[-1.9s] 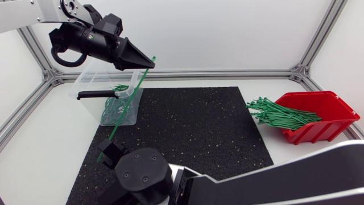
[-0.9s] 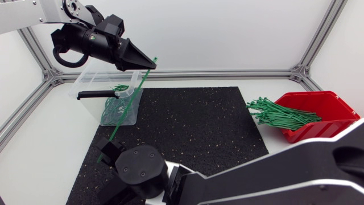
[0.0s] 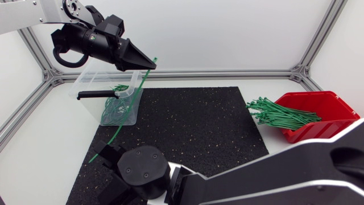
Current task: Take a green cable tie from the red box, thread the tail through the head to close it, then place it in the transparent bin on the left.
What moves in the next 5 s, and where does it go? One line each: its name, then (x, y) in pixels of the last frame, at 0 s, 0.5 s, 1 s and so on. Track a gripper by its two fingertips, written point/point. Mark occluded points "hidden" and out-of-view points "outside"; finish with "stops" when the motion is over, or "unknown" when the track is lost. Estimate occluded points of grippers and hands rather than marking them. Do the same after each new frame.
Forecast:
green cable tie: (126, 112) (132, 111) (138, 110) (151, 107) (163, 109) (166, 109) (165, 107) (166, 109) (169, 111) (169, 116) (173, 125)
robot's left gripper: (156, 69)/(156, 69) (153, 67)/(153, 67) (154, 64)/(154, 64) (162, 71)/(162, 71) (165, 75)/(165, 75) (165, 74)/(165, 74) (161, 72)/(161, 72) (168, 75)/(168, 75) (170, 88)/(170, 88) (168, 89)/(168, 89) (172, 104)/(172, 104)
robot's right gripper: (102, 146)/(102, 146) (103, 140)/(103, 140) (115, 128)/(115, 128) (140, 123)/(140, 123) (154, 134)/(154, 134) (156, 132)/(156, 132) (156, 130)/(156, 130) (158, 128)/(158, 128) (164, 124)/(164, 124) stops

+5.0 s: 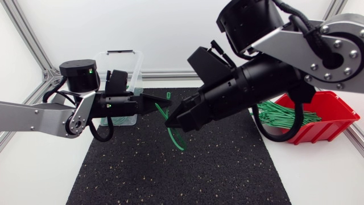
green cable tie: (173, 125) (172, 128) (175, 127) (172, 129) (168, 126) stops
robot's left gripper: (172, 104)/(172, 104) (169, 111)/(169, 111) (174, 110)/(174, 110) (175, 109)/(175, 109) (172, 107)/(172, 107) (169, 108)/(169, 108) stops
robot's right gripper: (163, 126)/(163, 126) (163, 123)/(163, 123) (175, 114)/(175, 114) (160, 131)/(160, 131) (158, 122)/(158, 122) (160, 119)/(160, 119) (159, 118)/(159, 118) (159, 121)/(159, 121) (159, 118)/(159, 118) stops

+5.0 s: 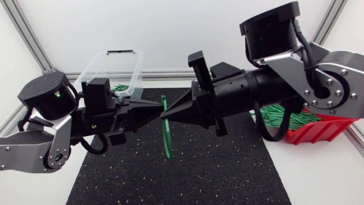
robot's left gripper: (169, 108)/(169, 108) (170, 109)/(170, 109) (171, 110)/(171, 110) (171, 110)/(171, 110) (170, 110)/(170, 110) (172, 111)/(172, 111) (171, 112)/(171, 112) (175, 117)/(175, 117) (168, 108)/(168, 108) (167, 104)/(167, 104) (167, 103)/(167, 103)
robot's right gripper: (158, 117)/(158, 117) (157, 115)/(157, 115) (158, 117)/(158, 117) (158, 115)/(158, 115) (158, 120)/(158, 120) (158, 118)/(158, 118) (159, 118)/(159, 118) (158, 119)/(158, 119) (160, 118)/(160, 118) (160, 116)/(160, 116) (154, 122)/(154, 122)

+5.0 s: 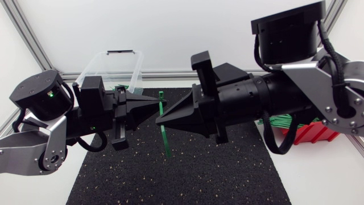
robot's left gripper: (167, 103)/(167, 103) (169, 106)/(169, 106) (167, 104)/(167, 104) (167, 109)/(167, 109) (167, 110)/(167, 110) (169, 111)/(169, 112) (172, 115)/(172, 115) (168, 108)/(168, 108) (169, 114)/(169, 114) stops
robot's right gripper: (154, 122)/(154, 122) (148, 125)/(148, 125) (152, 120)/(152, 120) (153, 117)/(153, 117) (154, 117)/(154, 117) (155, 115)/(155, 115) (159, 109)/(159, 109) (163, 82)/(169, 97) (167, 79)/(173, 95) (162, 90)/(166, 98) (161, 95)/(162, 95)

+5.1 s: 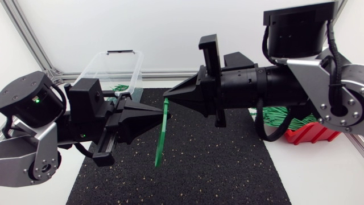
green cable tie: (162, 132) (162, 129) (162, 129) (138, 65) (117, 52) (112, 66) (114, 78) (117, 90) (118, 97) stops
robot's left gripper: (171, 116)/(171, 116) (172, 115)/(172, 115) (170, 113)/(170, 113) (138, 48)/(138, 48) (113, 51)/(113, 51) (106, 55)/(107, 55) (98, 62)/(108, 67) (89, 52)/(111, 62) (71, 41)/(100, 55) (51, 64)/(84, 77) (37, 82)/(74, 94)
robot's right gripper: (162, 94)/(162, 95) (163, 98)/(163, 98) (164, 94)/(166, 97) (170, 84)/(189, 103) (185, 80)/(209, 91) (205, 77)/(233, 83) (211, 76)/(240, 80) (228, 74)/(259, 75) (275, 70)/(308, 71) (306, 70)/(343, 73) (305, 93)/(342, 94)

